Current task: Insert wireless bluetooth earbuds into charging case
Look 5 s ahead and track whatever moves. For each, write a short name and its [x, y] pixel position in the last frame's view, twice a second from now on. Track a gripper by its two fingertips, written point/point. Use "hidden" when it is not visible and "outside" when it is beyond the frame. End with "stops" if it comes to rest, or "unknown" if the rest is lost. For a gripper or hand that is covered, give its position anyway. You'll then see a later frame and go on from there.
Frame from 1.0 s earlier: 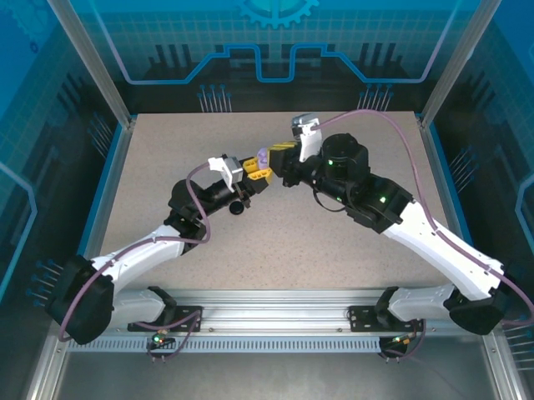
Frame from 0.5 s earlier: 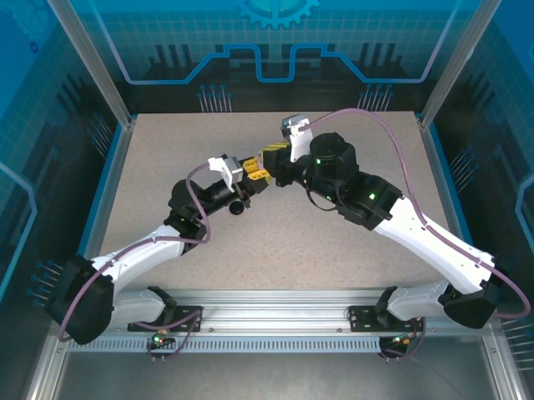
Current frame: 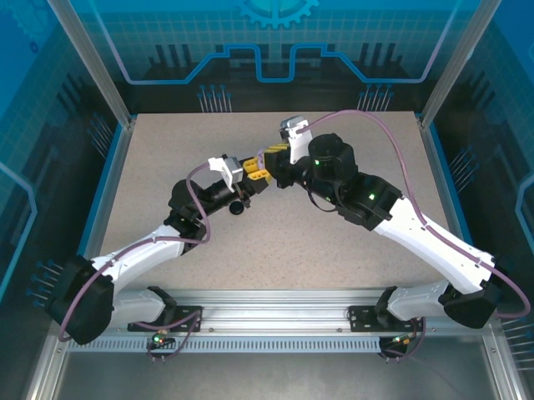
purple earbud charging case: [264, 159] [264, 159] [264, 160] [264, 160] [269, 164] [274, 168] [279, 172] [281, 174] [282, 177] [282, 181] [286, 193]
robot's left gripper: [268, 159]/[271, 165] [267, 159]/[271, 164] [268, 159]/[271, 164] [267, 159]/[271, 164] [271, 164]/[274, 169] [278, 171]/[281, 176] [280, 172]/[283, 177] [282, 173]/[285, 178] [284, 177]/[287, 182] [281, 177]/[284, 182] [289, 202]/[291, 204]
robot's right gripper: [268, 148]/[272, 146] [263, 150]/[269, 147] [253, 146]/[271, 138] [262, 135]/[282, 130] [281, 127]/[303, 126] [273, 133]/[293, 133] [275, 141]/[281, 141] [279, 149]/[283, 149] [288, 159]/[295, 160] [310, 160]/[321, 162] [315, 180]/[333, 184]

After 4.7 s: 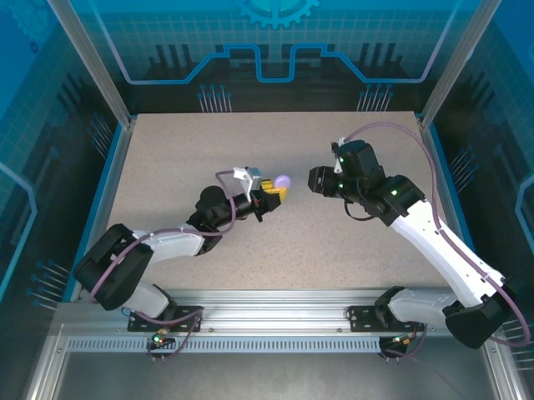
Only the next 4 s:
purple earbud charging case: [282, 182] [289, 200] [293, 205] [295, 208] stops
robot's left gripper: [283, 183]/[286, 187] [290, 207]/[292, 208] [292, 208]/[295, 208] [289, 211]/[297, 210] [278, 209]/[289, 209] [256, 165]/[282, 172] [203, 159]/[236, 169] [167, 178]/[200, 182] [175, 192]/[204, 195]
robot's right gripper: [315, 172]/[328, 175] [315, 179]/[334, 184] [317, 177]/[336, 182] [318, 173]/[338, 179] [321, 167]/[351, 176] [334, 165]/[369, 171] [358, 176]/[392, 179] [363, 180]/[394, 184] [349, 189]/[379, 188]

